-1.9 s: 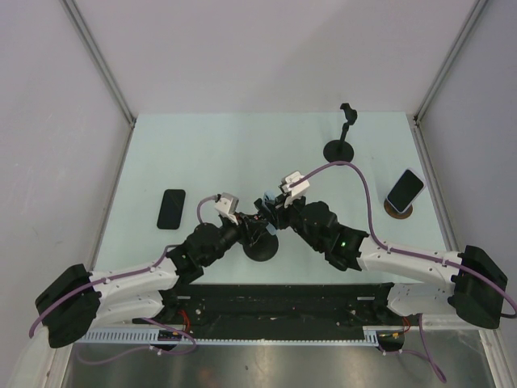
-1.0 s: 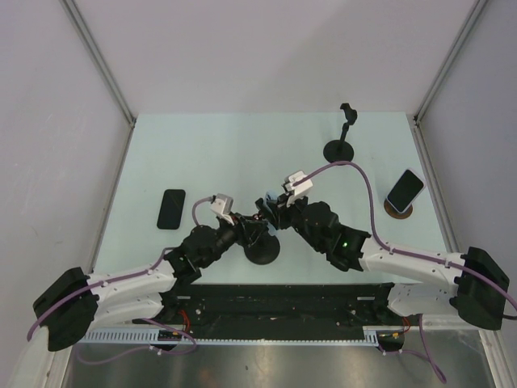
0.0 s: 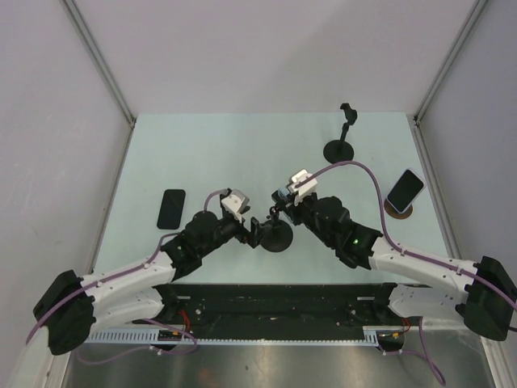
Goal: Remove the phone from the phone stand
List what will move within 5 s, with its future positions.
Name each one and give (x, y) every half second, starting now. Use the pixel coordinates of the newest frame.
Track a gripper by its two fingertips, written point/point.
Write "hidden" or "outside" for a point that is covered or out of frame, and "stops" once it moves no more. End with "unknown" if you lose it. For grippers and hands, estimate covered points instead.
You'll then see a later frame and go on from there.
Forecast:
light blue phone: (287, 204) (278, 209) (275, 209) (273, 209) (271, 208) (272, 207) (271, 206) (270, 204) (269, 201) (268, 193) (277, 179)
black clamp phone stand: (278, 223) (270, 230) (269, 229) (268, 229) stops
robot's left gripper: (251, 208)/(271, 224) (261, 204)/(279, 220) (273, 212)/(278, 217) (271, 213)/(277, 218) (269, 212)/(275, 217) (268, 212)/(274, 217) (268, 211)/(274, 216) (265, 213)/(272, 215) stops
robot's right gripper: (282, 197)/(284, 195) (273, 203)/(276, 201) (272, 202)/(275, 200) (266, 204)/(274, 196) (264, 204)/(272, 195) (266, 199)/(273, 192) (267, 198)/(269, 196) (271, 199)/(274, 197) (272, 192)/(274, 191) (267, 184)/(269, 183) (277, 168)/(280, 167)

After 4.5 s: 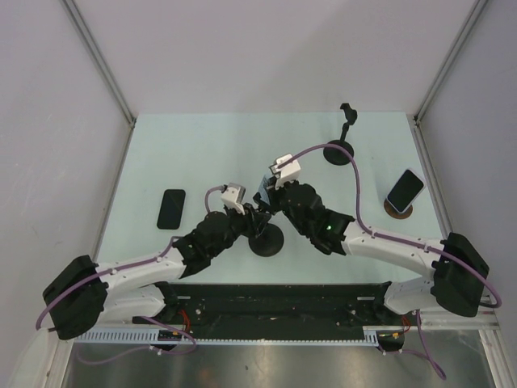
light blue phone: (267, 192) (278, 178) (311, 171) (328, 182) (329, 194) (322, 199) (315, 201) (314, 202) (312, 199) (293, 179) (233, 154)
black clamp phone stand: (266, 227) (265, 226) (270, 207) (270, 191) stops
robot's left gripper: (262, 212)/(269, 214) (263, 210)/(270, 213) (270, 191)/(278, 194) (267, 174)/(279, 178) (249, 164)/(276, 177) (289, 198)/(309, 226) (295, 198)/(316, 220) (296, 196)/(312, 210) (303, 203)/(304, 204) (284, 187)/(286, 188) (224, 154)/(226, 155)
robot's right gripper: (267, 183)/(270, 182) (278, 167)/(281, 166) (315, 162)/(318, 161) (331, 173)/(334, 173) (334, 183)/(337, 183) (328, 188)/(330, 188) (323, 189)/(325, 189) (320, 190)/(322, 190) (321, 185)/(334, 188) (356, 176)/(378, 174) (356, 179)/(386, 175)

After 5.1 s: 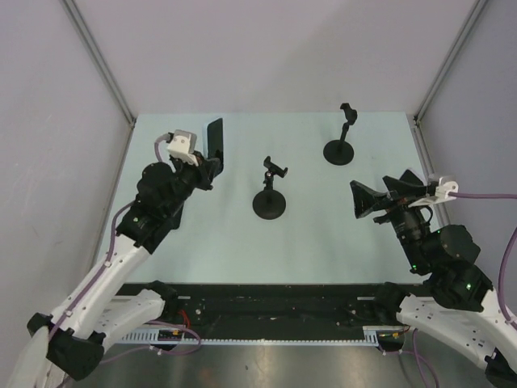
light blue phone: (214, 147) (214, 190) (207, 200) (201, 206) (199, 208) (198, 209) (198, 209) (197, 208) (194, 208) stops
robot's left gripper: (216, 158)/(217, 159) (214, 200)/(215, 200) (209, 213)/(210, 212) (198, 212)/(205, 209) (182, 213)/(204, 207) (187, 204)/(213, 204) (188, 207)/(213, 212) (183, 205)/(209, 210) (180, 205)/(205, 209) (178, 207)/(203, 210) (179, 200)/(205, 201)
robot's right gripper: (352, 180)/(383, 176) (331, 192)/(363, 183) (331, 196)/(363, 186) (332, 195)/(365, 185) (332, 195)/(364, 185) (331, 195)/(363, 185) (333, 195)/(365, 185) (333, 196)/(365, 185) (333, 196)/(365, 185) (330, 197)/(362, 186) (298, 203)/(324, 186)

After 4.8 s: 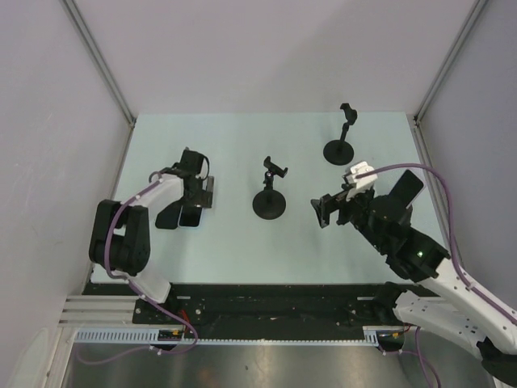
black clamp phone stand: (270, 191) (270, 191) (270, 191) (269, 191) (269, 192) (269, 192) (269, 192) (269, 193) (275, 187) (294, 167) (312, 147)
robot's left gripper: (178, 205)/(204, 206) (187, 185)/(215, 190) (180, 188)/(208, 196) (181, 188)/(210, 195) stops
robot's right gripper: (312, 200)/(341, 185) (282, 194)/(303, 178) (276, 179)/(289, 159) (273, 195)/(281, 177) (269, 199)/(275, 186) (266, 196)/(272, 187) (277, 182)/(286, 173) (284, 178)/(292, 170) (281, 178)/(285, 174) (301, 161)/(301, 161) (332, 132)/(332, 132)

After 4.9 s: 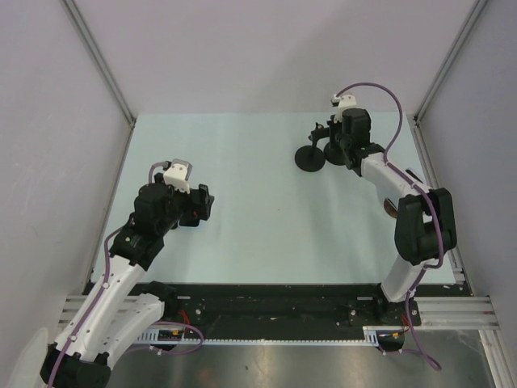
lavender-edged phone: (405, 191) (405, 191) (405, 191) (405, 191) (405, 191) (405, 191) (405, 191) hidden hidden (377, 174) (343, 186)
robot's left gripper: (185, 189)/(213, 197) (185, 189)/(212, 197) (183, 188)/(211, 196) (173, 186)/(203, 193) (170, 187)/(200, 194) (171, 189)/(201, 196) (171, 189)/(201, 196) (171, 189)/(201, 196) (174, 189)/(203, 196) (191, 194)/(218, 202) (237, 196)/(263, 211)
robot's right gripper: (332, 134)/(333, 134) (330, 124)/(331, 124) (321, 109)/(341, 106) (374, 93)/(409, 99) (418, 140)/(448, 157) (412, 166)/(438, 184) (404, 164)/(429, 182) (401, 174)/(426, 190) (402, 176)/(422, 190) (391, 166)/(413, 180) (342, 173)/(362, 182)

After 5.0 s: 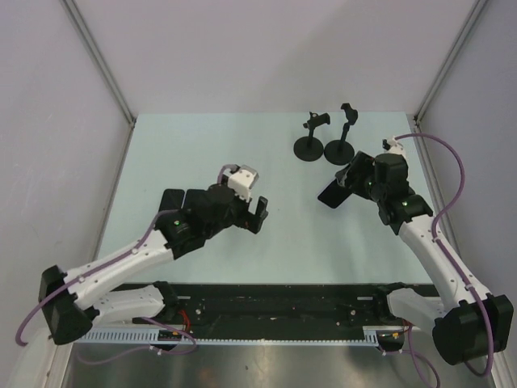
lavender-edged phone: (339, 188) (317, 198) (310, 204) (282, 204) (238, 204) (217, 206) (218, 207) stops
robot's left gripper: (241, 198)/(267, 212) (277, 204)/(297, 218) (294, 215)/(296, 217) (282, 218)/(283, 218) (228, 211)/(228, 211) (215, 216)/(215, 215) (217, 217)/(219, 217) (208, 221)/(223, 217) (204, 218)/(227, 214) (234, 217)/(257, 218) (228, 216)/(252, 217)
robot's right gripper: (339, 174)/(359, 183) (315, 183)/(332, 190) (305, 191)/(320, 197) (302, 191)/(320, 197) (311, 190)/(332, 192) (313, 196)/(334, 197) (313, 198)/(334, 199) (313, 200)/(334, 201) (313, 200)/(335, 201) stops

